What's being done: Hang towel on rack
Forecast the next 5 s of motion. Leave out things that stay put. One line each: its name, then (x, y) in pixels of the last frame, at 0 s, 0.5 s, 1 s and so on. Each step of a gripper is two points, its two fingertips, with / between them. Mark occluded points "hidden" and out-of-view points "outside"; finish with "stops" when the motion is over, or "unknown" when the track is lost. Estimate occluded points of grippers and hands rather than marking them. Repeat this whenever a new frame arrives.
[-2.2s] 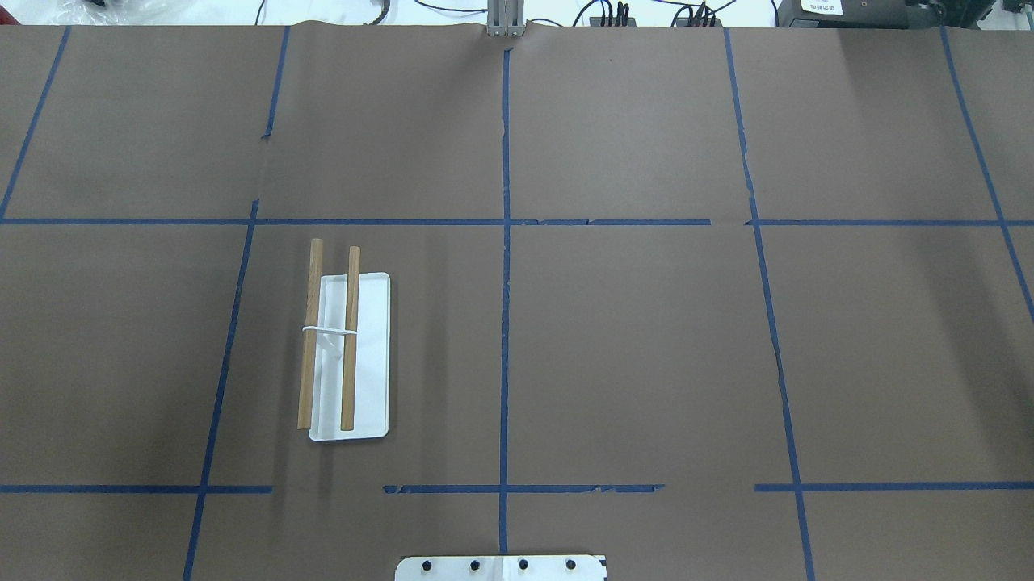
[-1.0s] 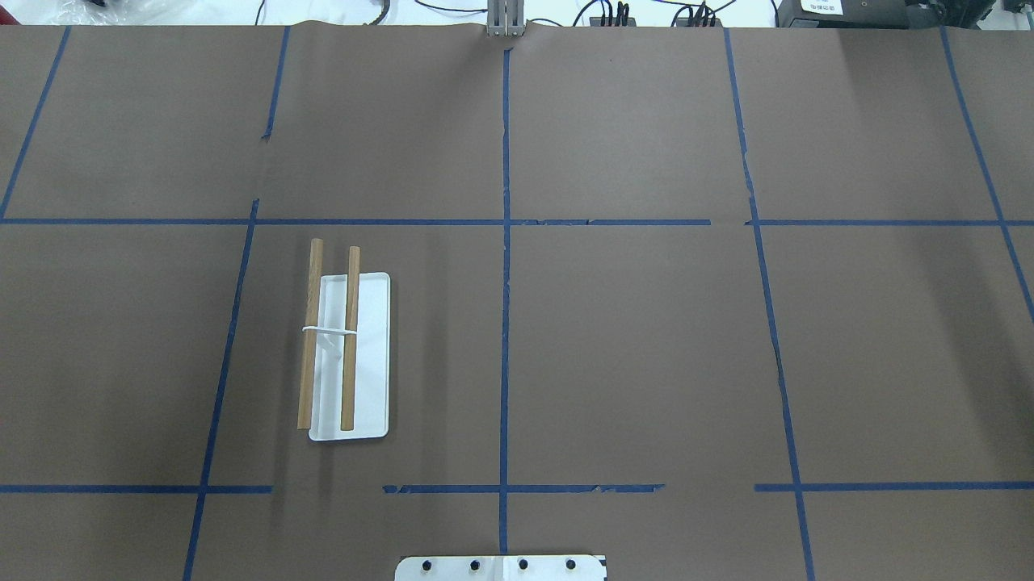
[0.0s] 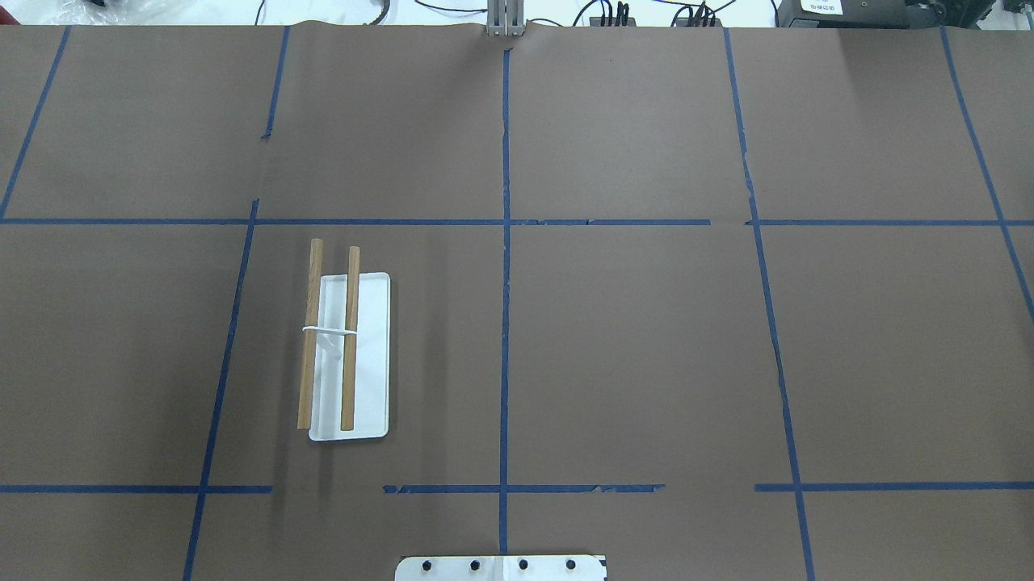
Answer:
purple towel: hidden hidden hidden hidden hidden (1031, 271) (973, 245) (827, 205) (669, 206) (563, 230) (509, 237)
robot's left gripper: outside outside outside outside outside outside outside outside (83, 90)/(136, 75) (279, 142)/(328, 103) (402, 178)/(433, 138)
robot's right gripper: outside outside outside outside outside outside outside (873, 155)/(873, 154) (670, 173)/(671, 172) (555, 191)/(556, 190) (507, 195)/(509, 194)

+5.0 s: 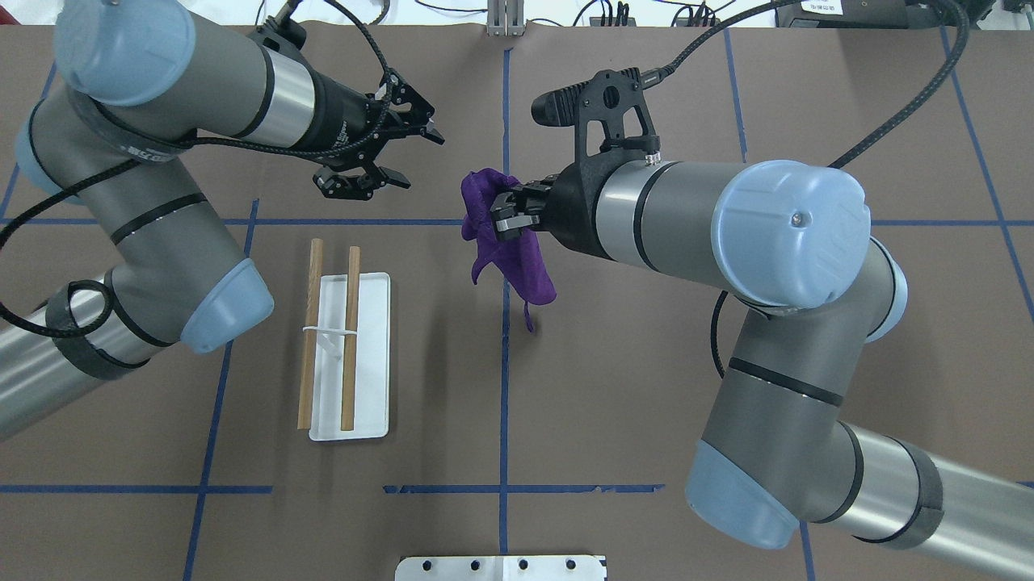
purple towel: (506, 237) (487, 241) (479, 246) (478, 248) (477, 252) (457, 249) (407, 272) (358, 295) (340, 303) (344, 306) (350, 307)
robot's left gripper: (406, 180)/(438, 140) (435, 207)/(466, 169) (444, 215)/(472, 181) (460, 203)/(462, 200) (461, 202)/(461, 201) (441, 207)/(441, 207) (371, 227)/(372, 227) (277, 274)/(277, 274) (237, 294)/(237, 294) (217, 288)/(237, 290) (129, 254)/(180, 270)
robot's right gripper: (504, 195)/(506, 195) (483, 197)/(485, 197) (473, 204)/(475, 204) (473, 205)/(475, 205) (468, 215)/(476, 212) (480, 243)/(536, 224) (592, 228)/(660, 211) (705, 225)/(767, 194) (795, 223)/(853, 187) (852, 207)/(910, 171) (995, 198)/outside

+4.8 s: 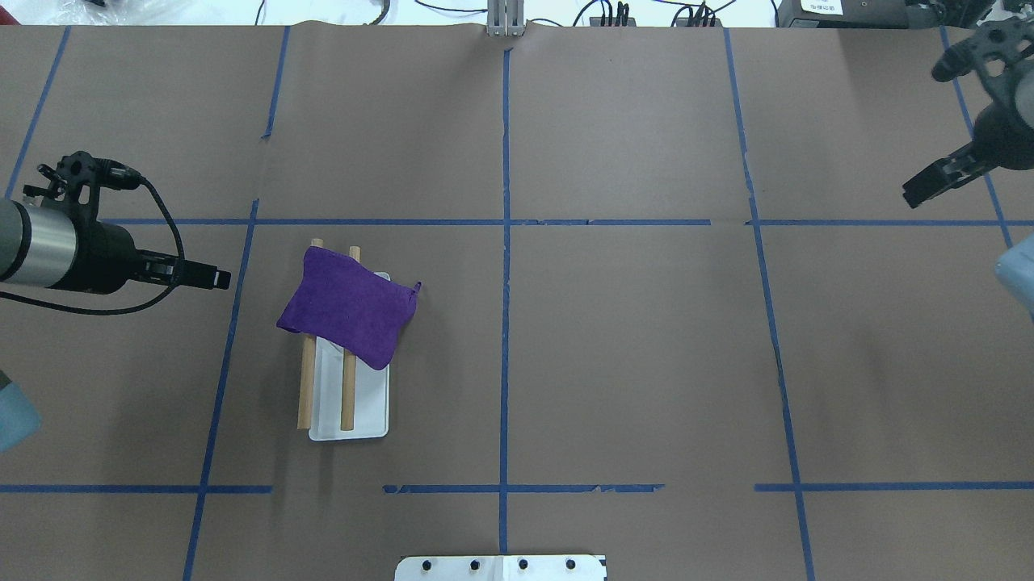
robot's left gripper: (184, 274)/(224, 282) (45, 224)/(99, 246) outside outside outside outside outside stops
robot's right gripper: (911, 199)/(975, 168) outside outside outside outside outside outside outside outside stops

